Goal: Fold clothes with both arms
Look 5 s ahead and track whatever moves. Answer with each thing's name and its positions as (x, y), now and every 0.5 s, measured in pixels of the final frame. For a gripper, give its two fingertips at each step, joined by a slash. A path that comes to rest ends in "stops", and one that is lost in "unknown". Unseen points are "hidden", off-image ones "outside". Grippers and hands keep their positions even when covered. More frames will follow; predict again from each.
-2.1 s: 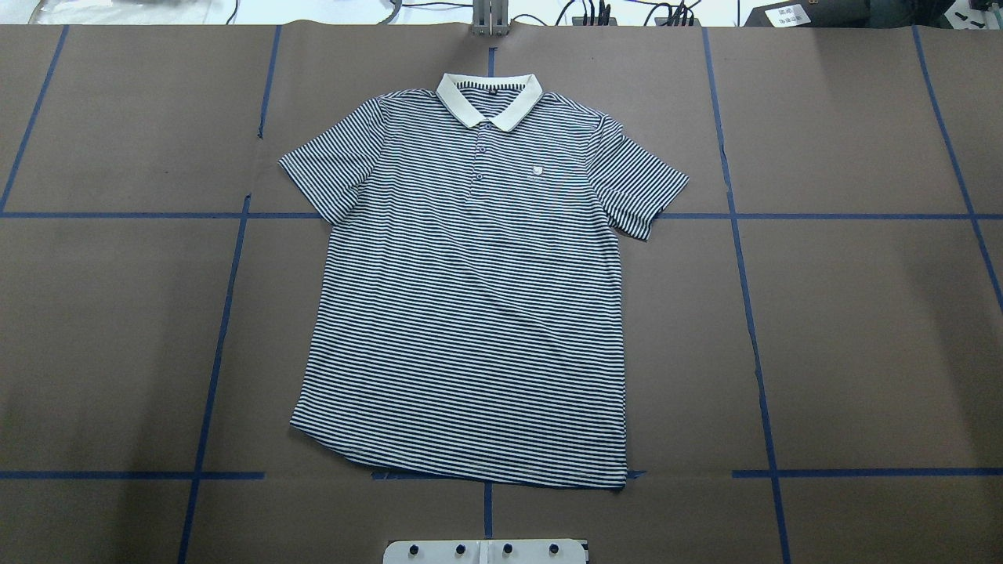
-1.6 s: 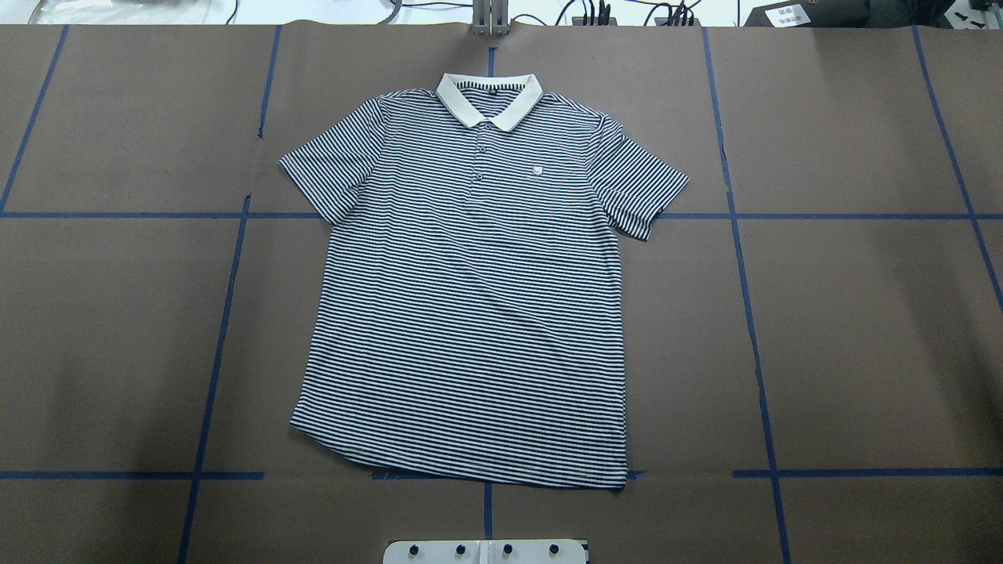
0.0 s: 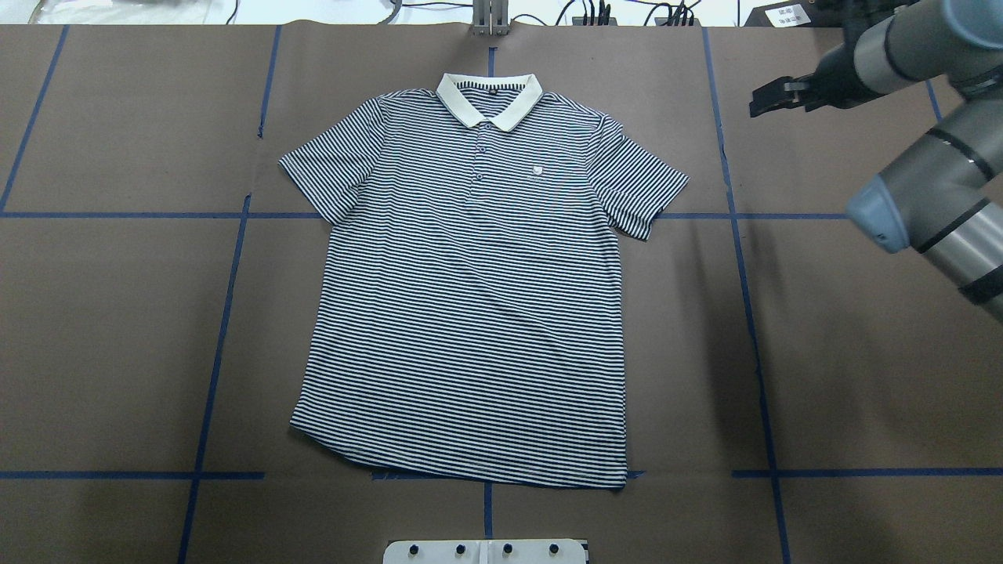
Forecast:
robot's right gripper: (752, 112)/(804, 107) (681, 152)/(716, 150) (672, 173)/(700, 172) (670, 180)/(697, 178) (674, 179)/(682, 179) (668, 167)/(669, 167) (604, 147)/(604, 147) (533, 150)/(533, 150) (521, 161)/(521, 161) (506, 148)/(537, 151) (537, 118)/(595, 120)

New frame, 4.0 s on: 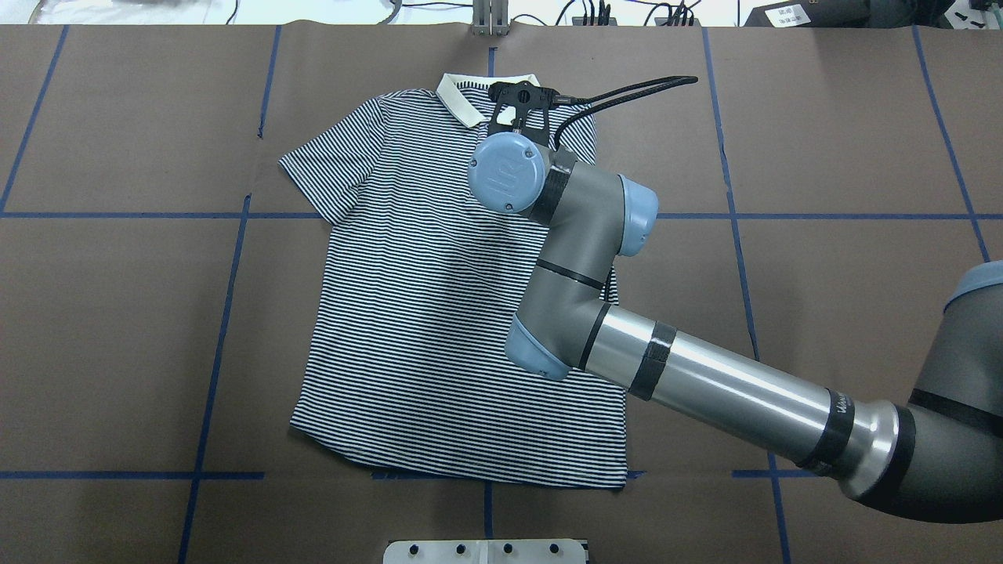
robot's left gripper: outside outside outside (24, 99)/(72, 109) (174, 125)/(215, 124) (243, 140)/(281, 139) (266, 154)/(302, 154) (278, 159)/(305, 159) (298, 160)/(303, 160) (337, 138)/(338, 138) (404, 140)/(405, 140)
robot's right gripper: (521, 161)/(521, 161) (507, 149)/(536, 153) (529, 120)/(587, 122) (694, 97)/(751, 89) (768, 103)/(822, 91) stops

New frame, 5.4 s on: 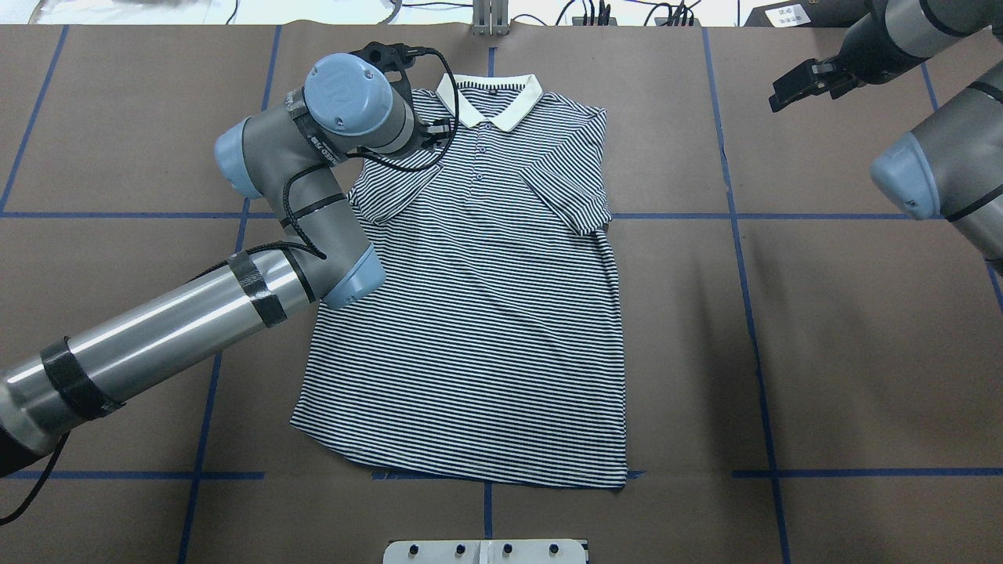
robot's left gripper: (410, 149)/(431, 145) (383, 163)/(438, 160) (349, 213)/(405, 213) (324, 312)/(380, 313) (291, 386)/(344, 383) (282, 412)/(332, 409) (292, 427)/(338, 426) (313, 428)/(328, 428) (325, 427)/(326, 427) stops
robot's right gripper: (772, 106)/(827, 94) (709, 133)/(766, 130) (601, 253)/(662, 261) (561, 387)/(618, 399) (577, 420)/(629, 431) (576, 423)/(629, 434) (577, 423)/(630, 434) (578, 426)/(630, 437) (583, 445)/(630, 454) (597, 452)/(614, 455) (613, 453)/(613, 453)

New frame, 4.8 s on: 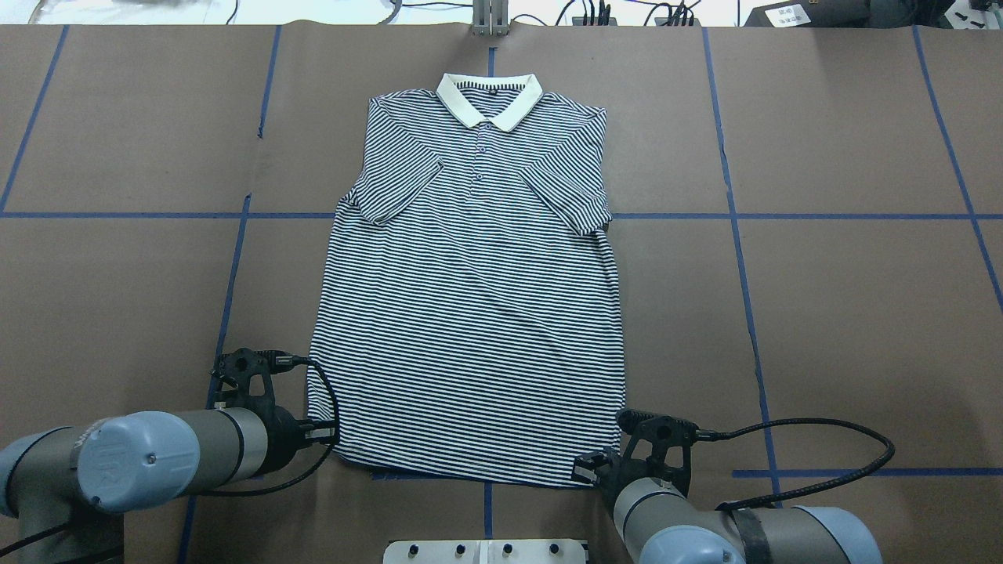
striped polo shirt: (476, 295) (478, 295) (478, 295) (478, 295) (478, 295) (479, 295) (481, 299) (480, 350) (476, 308) (473, 267) (471, 258)
robot's left gripper: (330, 426)/(331, 426) (332, 424)/(333, 424) (330, 430)/(330, 430) (330, 433)/(331, 433) (330, 433)/(331, 433) (331, 433)/(332, 433) (333, 434)/(334, 434) (296, 465)/(297, 465) (312, 384)/(313, 384) (308, 239)/(309, 239) (324, 173)/(325, 173)
robot's right gripper: (606, 453)/(606, 453) (634, 453)/(634, 453) (621, 474)/(624, 474) (602, 472)/(621, 475) (607, 465)/(626, 468) (616, 465)/(617, 465) (627, 449)/(628, 449) (678, 464)/(680, 464) (660, 397)/(661, 397) (639, 253)/(641, 253) (618, 186)/(620, 187)

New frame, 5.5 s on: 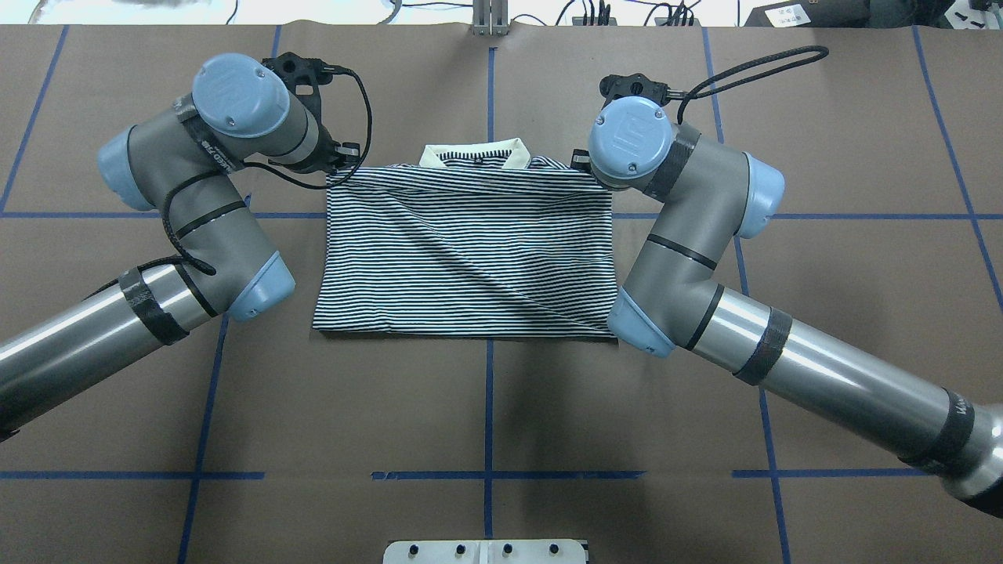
striped polo shirt: (469, 249) (470, 249) (470, 249) (470, 249) (470, 249) (471, 249) (468, 247) (445, 241) (395, 213) (370, 188) (368, 186)
robot's left gripper: (333, 167)/(334, 167) (332, 172)/(345, 172) (287, 181)/(341, 186) (278, 259)/(328, 259) (311, 298)/(333, 297) (322, 313)/(342, 312) (330, 316)/(331, 316) (277, 243)/(278, 243) (256, 118)/(256, 118) (238, 70)/(245, 71) (215, 67)/(265, 82)
robot's right gripper: (612, 174)/(613, 174) (601, 179)/(622, 182) (606, 158)/(661, 157) (627, 153)/(684, 148) (631, 155)/(688, 150) (633, 156)/(690, 151) (633, 156)/(691, 151) (634, 156)/(691, 152) (636, 157)/(693, 152) (634, 154)/(691, 151) (557, 141)/(597, 151)

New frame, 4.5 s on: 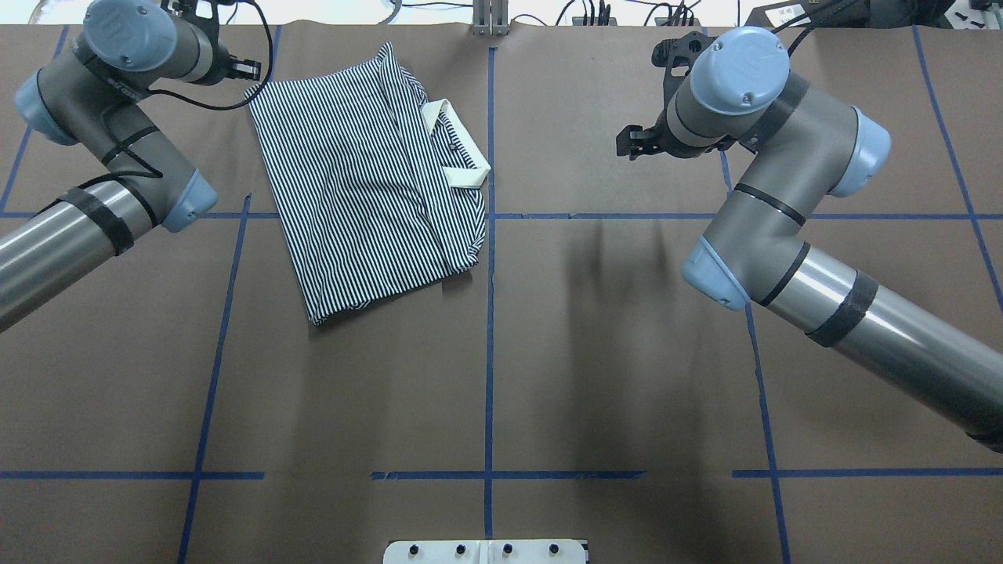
striped polo shirt: (368, 186) (368, 186) (368, 186) (370, 187) (383, 190) (405, 197) (450, 218) (487, 242) (500, 252) stops
robot's left gripper: (235, 70)/(246, 72) (214, 67)/(266, 82) (214, 68)/(267, 83) (215, 68)/(267, 84) (216, 68)/(268, 83) (216, 72)/(268, 87) (218, 73)/(270, 88) (221, 76)/(273, 92) stops
robot's right gripper: (632, 154)/(689, 151) (551, 140)/(589, 151) (470, 148)/(499, 165) (467, 165)/(490, 178) (480, 169)/(484, 172) (517, 191)/(519, 192) (569, 246)/(571, 247) (612, 276)/(614, 277) (602, 283)/(631, 290) (570, 297)/(629, 303) (533, 345)/(594, 329)

